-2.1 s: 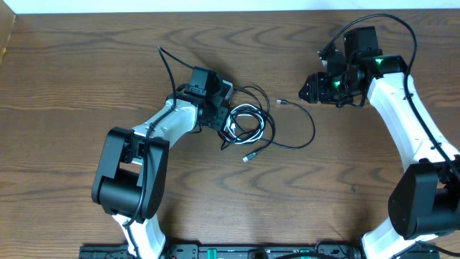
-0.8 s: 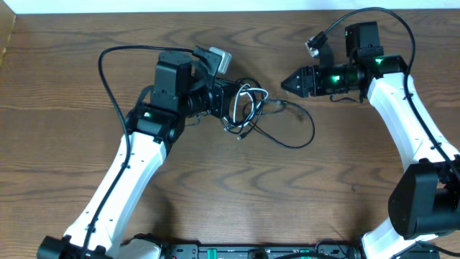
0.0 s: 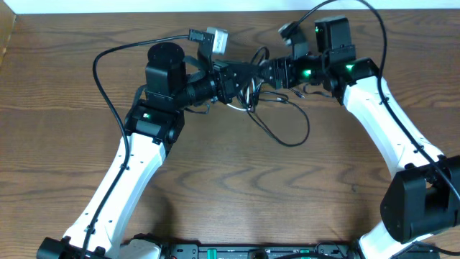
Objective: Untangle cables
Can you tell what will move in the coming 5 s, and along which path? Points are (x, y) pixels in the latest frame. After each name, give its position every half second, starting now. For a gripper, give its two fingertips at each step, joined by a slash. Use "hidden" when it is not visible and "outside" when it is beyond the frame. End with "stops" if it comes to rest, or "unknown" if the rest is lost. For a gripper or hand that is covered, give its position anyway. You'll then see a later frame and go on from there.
white cable: (246, 91) (246, 85) (253, 122) (252, 108) (247, 103) (242, 98) (254, 94) (275, 89) (288, 84) (291, 79) (293, 73)
long black cable: (271, 108) (269, 103) (272, 129) (268, 121) (266, 119) (264, 116) (272, 114) (284, 113) (292, 112) (293, 110) (295, 108)
black cable: (261, 84) (257, 78) (264, 96) (264, 85) (256, 83) (249, 82) (260, 84) (280, 88) (294, 89) (297, 88) (300, 86)
robot's left gripper: (257, 66)/(257, 67) (265, 67)/(265, 67) (265, 66)/(266, 66) (265, 53)/(266, 53) (256, 44)/(256, 44) (250, 38)/(251, 37) (241, 46)/(242, 46) (223, 79)/(243, 77) (278, 102)/(292, 107) (288, 96)/(298, 100) (297, 96)/(298, 97)
robot's right gripper: (257, 69)/(273, 65) (258, 49)/(271, 48) (253, 63)/(266, 63) (267, 72)/(283, 74) (276, 91)/(290, 82) (248, 103)/(256, 89) (263, 91)/(263, 91) (291, 82)/(291, 82) (287, 82)/(288, 82) (292, 78)/(292, 78) (290, 77)/(291, 77)

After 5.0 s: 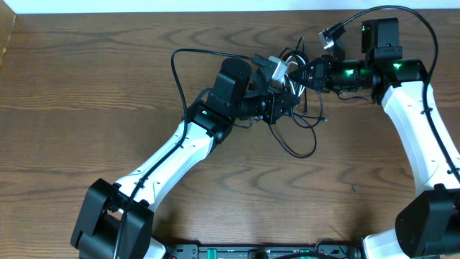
white cable: (293, 73) (285, 75) (277, 79) (272, 76) (267, 73) (266, 73) (270, 77) (328, 87) (320, 89) (286, 87) (277, 88)
long black cable: (295, 108) (290, 108) (281, 108) (271, 106) (263, 105) (263, 105) (264, 104) (308, 98) (304, 96) (275, 98) (264, 100)
black cable: (300, 86) (293, 86) (287, 91) (279, 88) (273, 86) (273, 86) (276, 85) (325, 98) (328, 110) (302, 111) (289, 109)
robot's left gripper: (297, 96)/(298, 97) (291, 90)/(292, 91) (283, 92)/(284, 92) (276, 84)/(277, 84) (265, 76)/(266, 76) (265, 76)/(266, 76) (265, 74)/(266, 74) (182, 37)/(182, 37) (185, 54)/(185, 54) (198, 64)/(207, 65) (234, 74)/(248, 78)
robot's right gripper: (290, 77)/(291, 77) (289, 79)/(304, 83) (282, 81)/(290, 79) (289, 80)/(289, 80) (291, 77)/(303, 78) (275, 76)/(287, 74) (276, 79)/(276, 79) (354, 83)/(354, 83) (317, 83)/(317, 83) (280, 82)/(280, 82) (272, 90)/(272, 90)

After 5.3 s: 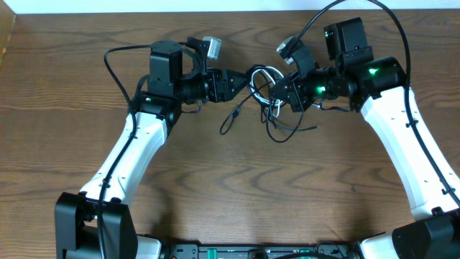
white cable: (271, 89) (270, 87) (269, 84) (252, 75) (246, 79) (252, 92) (255, 99) (298, 89) (340, 79) (291, 99) (257, 117)
long black cable: (257, 101) (254, 97) (252, 94) (250, 89) (257, 98) (267, 112) (270, 119) (299, 113) (327, 106) (289, 121) (264, 133)
black cable: (282, 109) (277, 105) (272, 102) (248, 84) (238, 82) (245, 92) (251, 96) (299, 91) (346, 86) (297, 101) (263, 116)
robot's left gripper: (236, 75)/(250, 78) (245, 82)/(253, 83) (247, 78)/(248, 78) (228, 67)/(229, 67) (235, 73)/(236, 73) (246, 82)/(247, 82) (243, 90)/(244, 90) (236, 94)/(237, 94) (232, 94)/(233, 94) (220, 90)/(228, 88) (197, 81)/(213, 79)
robot's right gripper: (270, 92)/(270, 92) (267, 94)/(267, 94) (274, 92)/(274, 92) (318, 83)/(318, 83) (283, 79)/(301, 68) (254, 87)/(273, 67) (261, 80)/(261, 80) (280, 75)/(280, 75) (353, 71)/(353, 71) (283, 92)/(283, 92) (260, 107)/(260, 107)

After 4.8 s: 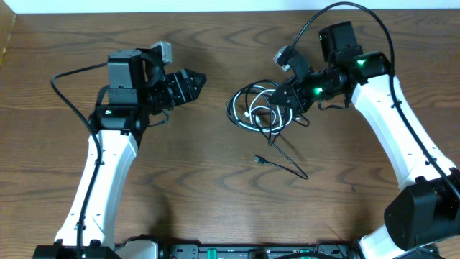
white cable: (262, 112) (254, 124) (259, 133) (258, 134) (255, 131) (256, 131) (257, 128) (259, 123) (262, 116) (255, 112) (245, 108)
long black cable: (267, 129) (261, 138) (268, 147) (268, 149) (263, 147) (263, 147) (263, 145) (265, 141) (267, 135) (262, 131) (255, 129)
black cable: (267, 111) (260, 121) (264, 129) (263, 129) (259, 127) (260, 127) (262, 124) (265, 118) (270, 111) (265, 109) (255, 107)
robot's left gripper: (189, 83)/(205, 78) (217, 91)/(231, 92) (243, 107)/(250, 110) (244, 101)/(251, 105) (243, 100)/(249, 106) (239, 97)/(247, 104) (245, 99)/(250, 107) (254, 105)/(260, 111) (257, 109)/(260, 112) (237, 110)/(238, 110) (228, 104)/(229, 104)
robot's right gripper: (270, 100)/(270, 100) (257, 109)/(257, 109) (259, 106)/(259, 106) (259, 104)/(259, 104) (259, 102)/(259, 102) (259, 103)/(259, 103) (261, 101)/(261, 101) (265, 92)/(265, 92) (264, 86)/(264, 86) (303, 83)/(304, 83) (300, 75)/(320, 78)

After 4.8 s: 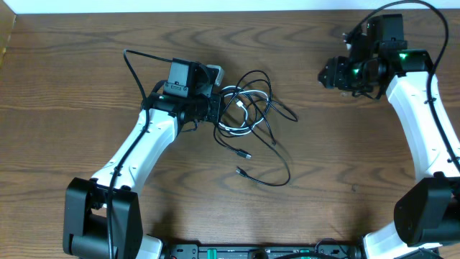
white cable: (241, 111) (251, 103) (247, 101) (244, 104) (241, 97) (223, 102) (238, 94) (244, 95) (249, 97) (239, 100) (243, 95)
long black cable: (252, 131) (259, 125) (259, 123) (257, 124) (253, 121) (244, 122) (254, 117) (257, 117) (260, 118) (254, 118) (258, 115)
black cable: (254, 111) (257, 101) (258, 101) (254, 104) (254, 97) (242, 91) (252, 82) (252, 85) (253, 88) (242, 89) (250, 83)
robot's left gripper: (223, 106)/(224, 106) (235, 99)/(236, 99) (236, 97)/(237, 97) (237, 97)/(238, 97) (225, 104)/(226, 103) (216, 105)/(217, 105) (232, 93)/(233, 93) (240, 93)/(241, 92) (243, 94)/(244, 93) (242, 95)/(243, 94) (238, 94)/(239, 93)
robot's right gripper: (319, 77)/(337, 80) (268, 81)/(284, 81) (239, 85)/(252, 85) (236, 89)/(239, 90) (254, 74)/(254, 74) (375, 50)/(375, 50) (328, 64)/(340, 70) (263, 79)/(278, 80) (242, 83)/(255, 85) (235, 84)/(246, 85) (252, 82)/(252, 82)

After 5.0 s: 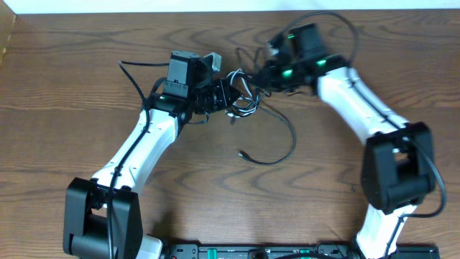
white cable: (243, 95) (235, 98) (228, 100) (233, 99) (242, 96) (249, 94) (249, 94) (248, 95) (247, 95) (249, 95) (252, 92)
long black cable: (258, 115) (252, 116) (247, 117) (251, 116) (257, 114) (262, 112) (262, 112) (261, 113) (260, 112) (262, 112) (264, 112)
black cable: (250, 83) (257, 91) (263, 99) (270, 100) (277, 100) (283, 99) (283, 99) (282, 100) (281, 100) (285, 96) (292, 90)
robot's left gripper: (238, 94)/(239, 93) (208, 104)/(209, 103) (209, 103)/(210, 103) (235, 88)/(236, 88) (243, 87)/(243, 86) (248, 87)/(248, 87) (248, 88)/(249, 87) (247, 88)/(248, 88) (246, 87)/(247, 87) (240, 96)/(241, 96) (237, 103)/(238, 103)
robot's right gripper: (252, 82)/(252, 82) (353, 53)/(353, 53) (341, 64)/(356, 74) (314, 68)/(330, 73) (265, 75)/(278, 74) (247, 77)/(260, 76) (247, 79)/(259, 80) (242, 81)/(254, 82) (239, 86)/(246, 87) (263, 73)/(263, 73) (314, 49)/(314, 49)

